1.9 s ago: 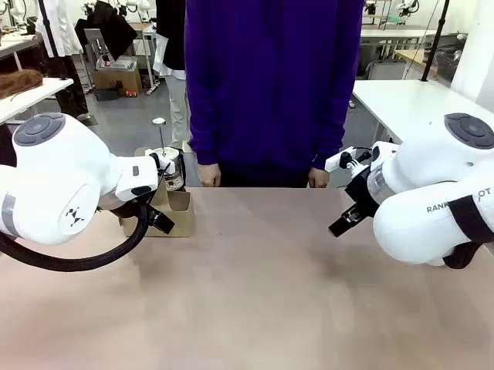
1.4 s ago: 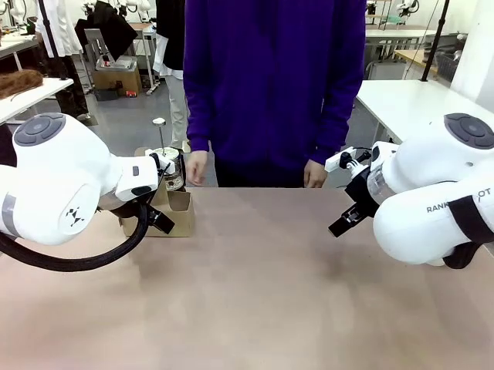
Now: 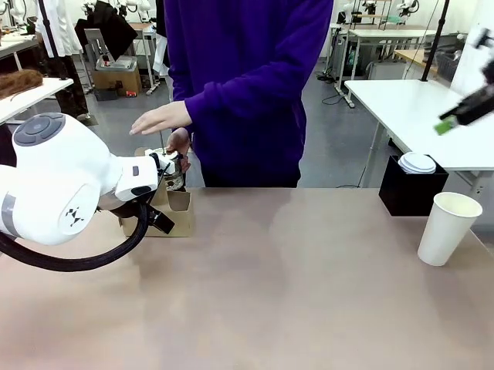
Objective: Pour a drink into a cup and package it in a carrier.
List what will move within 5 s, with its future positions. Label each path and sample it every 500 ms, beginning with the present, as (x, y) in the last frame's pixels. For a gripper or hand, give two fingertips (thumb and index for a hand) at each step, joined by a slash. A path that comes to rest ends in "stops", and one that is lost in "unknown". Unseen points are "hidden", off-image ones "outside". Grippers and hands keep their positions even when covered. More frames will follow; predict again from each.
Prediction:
glass French press: (170, 168) (170, 168) (170, 169) (171, 170) (171, 170) (174, 167) (195, 144) (214, 123) (206, 129) (203, 138) (202, 132)
hand on the left: (171, 151)/(183, 163) (171, 150)/(183, 163) (172, 151)/(183, 163) (173, 152)/(183, 163) (173, 152)/(183, 163) (177, 150)/(187, 161) (194, 122)/(200, 132) (210, 98)/(214, 109) (199, 101)/(201, 113) (192, 108)/(196, 122) (193, 105)/(197, 117)
hand on the right: (143, 133)/(130, 133) (144, 138)/(129, 139) (150, 146)/(133, 148) (155, 152)/(138, 152) (159, 154)/(142, 151) (164, 155)/(147, 150) (193, 120)/(175, 117) (216, 92)/(200, 88) (212, 96)/(194, 94) (207, 105)/(188, 104) (206, 99)/(188, 97)
robot's right gripper: (438, 121)/(431, 130) (485, 159)/(490, 168) (488, 173)/outside (488, 176)/outside outside (484, 209)/(492, 228) (468, 216)/(475, 236) (453, 220)/(460, 240) (440, 222)/(448, 241) (427, 220)/(435, 238) (423, 222)/(430, 239)

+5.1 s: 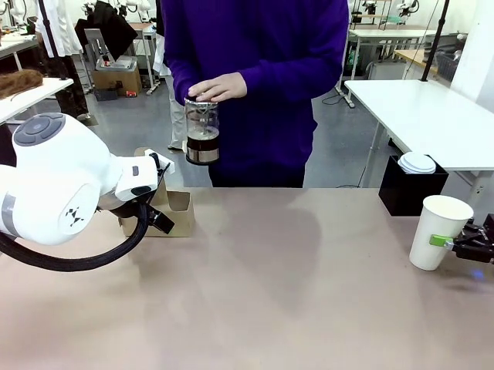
glass French press: (202, 130) (217, 119) (232, 108) (244, 109) (259, 119) (271, 128) (279, 136) (282, 131) (284, 129) stops
tall white paper cup: (438, 232) (401, 200) (364, 168) (324, 171) (312, 177) stops
hand on the left: (194, 104)/(198, 116) (208, 93)/(208, 105) (222, 82)/(219, 95) (234, 80)/(231, 94) (253, 89)/(247, 103) (274, 102)/(265, 112) (293, 112)/(281, 118) (299, 109)/(288, 113) (302, 107)/(293, 110) (305, 105)/(297, 108) (306, 104)/(298, 108)
hand on the right: (206, 97)/(188, 94) (226, 85)/(210, 80) (246, 73)/(231, 66) (261, 76)/(248, 68) (268, 78)/(270, 79) (277, 82)/(291, 95) (291, 90)/(308, 112) (294, 88)/(314, 111) (297, 88)/(317, 111) stops
robot's right gripper: (424, 222)/(431, 239) (421, 202)/(425, 217) (366, 154)/(361, 165) (304, 165)/(296, 172) (307, 170)/(299, 177) stops

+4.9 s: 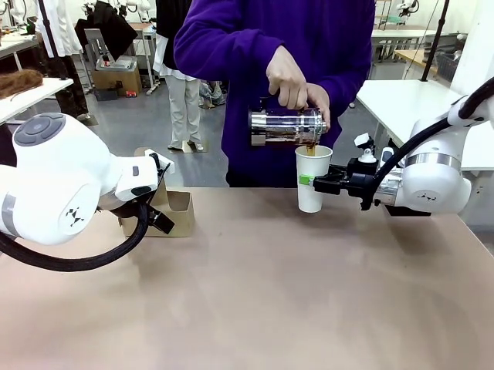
glass French press: (286, 126) (283, 131) (283, 137) (218, 146) (169, 166) (160, 170) stops
white plastic lid: hidden hidden hidden hidden hidden hidden hidden hidden (364, 97) (346, 118) (315, 152)
hand on the left: (307, 103)/(300, 107) (301, 108)/(290, 112) (277, 109)/(272, 121) (210, 117)/(209, 132) (170, 143)/(175, 154) (172, 165)/(179, 173) (198, 181)/(200, 187) (243, 177)/(237, 183) (272, 185)/(279, 202) (288, 192)/(299, 213) (296, 195)/(304, 214)
hand on the right: (302, 89)/(321, 113) (294, 90)/(315, 111) (285, 95)/(297, 101) (225, 111)/(217, 110) (177, 139)/(162, 138) (225, 144)/(219, 152) (314, 140)/(322, 150) (392, 144)/(402, 152) (381, 123)/(375, 114) (341, 125)/(335, 116) (294, 147)/(298, 154)

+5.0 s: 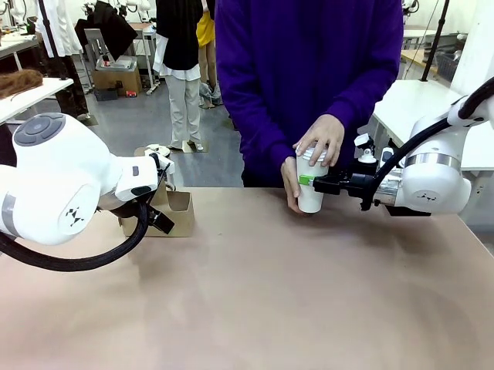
glass French press: (160, 170) (160, 170) (160, 170) (160, 170) (169, 169) (181, 168) hidden hidden (393, 93) (400, 80) (417, 82)
tall white paper cup: (312, 178) (312, 178) (312, 178) (312, 178) (314, 169) (317, 158) (338, 145) (357, 135) stops
white plastic lid: (315, 152) (316, 152) (315, 152) (315, 152) (317, 141) (320, 128) (343, 109) (366, 93) stops
hand on the left: (296, 195)/(304, 214) (298, 194)/(305, 213) (287, 192)/(296, 214) (219, 182)/(224, 191) (194, 164)/(199, 171) (184, 144)/(188, 153) (264, 128)/(268, 138) outside (382, 86)/(381, 96) outside outside
hand on the right: (294, 147)/(298, 154) (295, 149)/(299, 159) (300, 132)/(314, 145) (326, 158)/(333, 165) outside outside outside outside outside (395, 66)/(393, 76) (411, 73)/(408, 82)
robot's left gripper: (169, 231)/(143, 214) (169, 231)/(143, 214) (169, 231)/(143, 214) (169, 231)/(143, 214) (169, 231)/(143, 214) (169, 230)/(143, 214) (169, 230)/(143, 213) (169, 230)/(143, 213) (169, 230)/(143, 213) (169, 230)/(143, 213) (154, 201)/(124, 189)
robot's right gripper: (307, 171)/(299, 179) (308, 171)/(299, 178) (308, 172)/(299, 179) (308, 172)/(299, 179) (308, 172)/(299, 179) (310, 159)/(302, 167) (330, 124)/(324, 131) (349, 126)/(342, 133) stops

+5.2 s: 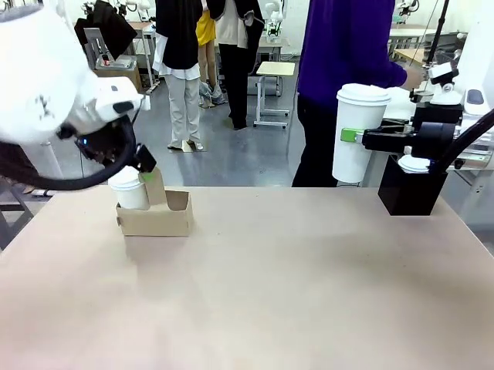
cardboard cup carrier: (155, 207) (155, 207) (155, 207) (155, 207) (159, 205) (163, 204) (168, 203) (200, 219) (233, 236) (260, 251) (263, 261)
white lidded cup: (134, 196) (134, 196) (134, 196) (134, 196) (136, 194) (139, 193) (142, 191) (175, 207) (207, 222) (234, 237) (239, 247)
hand on the left: outside outside outside outside outside outside (266, 107)/(264, 113) (251, 112)/(248, 117) (236, 117)/(232, 121) (223, 122)/(219, 127) (216, 136)/(212, 140)
hand on the right: (421, 77)/(418, 86) (428, 79)/(424, 89) (426, 80)/(422, 91) (423, 81)/(420, 92) (397, 90)/(396, 99) (366, 100)/(367, 106) (335, 109)/(337, 114) (321, 117)/(323, 122) (307, 125)/(309, 130) (296, 133)/(299, 137) (298, 142)/(302, 146)
robot's left gripper: (150, 181)/(117, 172) (153, 158)/(118, 154) (159, 159)/(130, 157) (146, 162)/(141, 162) (149, 163)/(146, 163) (151, 164)/(150, 164) (158, 157)/(157, 157) (211, 149)/(210, 149) (255, 177)/(253, 177) (264, 200)/(263, 200) (268, 213)/(267, 213)

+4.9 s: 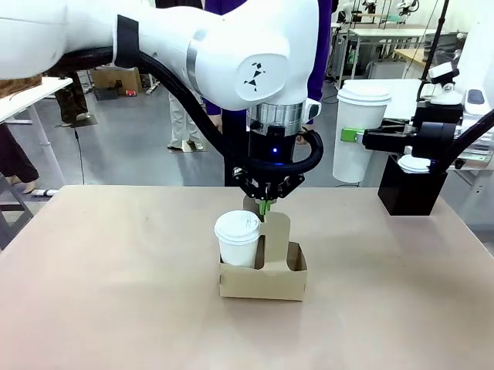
tall white paper cup: (357, 136) (357, 136) (349, 148) (341, 159) (333, 170) (325, 181) (316, 192) (305, 205) (297, 219) (296, 230) (297, 243)
white plastic lid: (364, 95) (364, 95) (356, 107) (348, 120) (340, 132) (332, 145) (323, 157) (312, 170) (303, 184) (301, 196) (301, 214)
hand on the left: (221, 130)/(216, 134) (199, 158)/(197, 162) (200, 165)/(196, 169) (200, 172)/(196, 176) (201, 178)/(195, 183) (201, 185)/(195, 190) (205, 190)/(198, 195) (222, 187)/(215, 193) (228, 187)/(221, 193) stops
hand on the right: (299, 140)/(303, 144) (297, 146)/(299, 151) outside outside outside outside outside (323, 179)/(328, 185) (327, 184)/(332, 188) stops
robot's left gripper: (268, 211)/(267, 211) (271, 211)/(267, 211) (277, 204)/(260, 203) (279, 173)/(239, 170) (283, 171)/(236, 167) (278, 169)/(233, 163) (270, 156)/(232, 154) (222, 161)/(200, 154) (168, 200)/(168, 186) (148, 231)/(153, 216) (140, 235)/(145, 219)
robot's right gripper: (349, 127)/(342, 134) (349, 127)/(342, 134) (349, 128)/(342, 135) (335, 158)/(335, 165) (314, 175)/(324, 187) (313, 177)/(324, 189) (301, 180)/(314, 198) (287, 195)/(303, 213) (279, 208)/(295, 226) (279, 217)/(295, 235) (280, 234)/(298, 254)

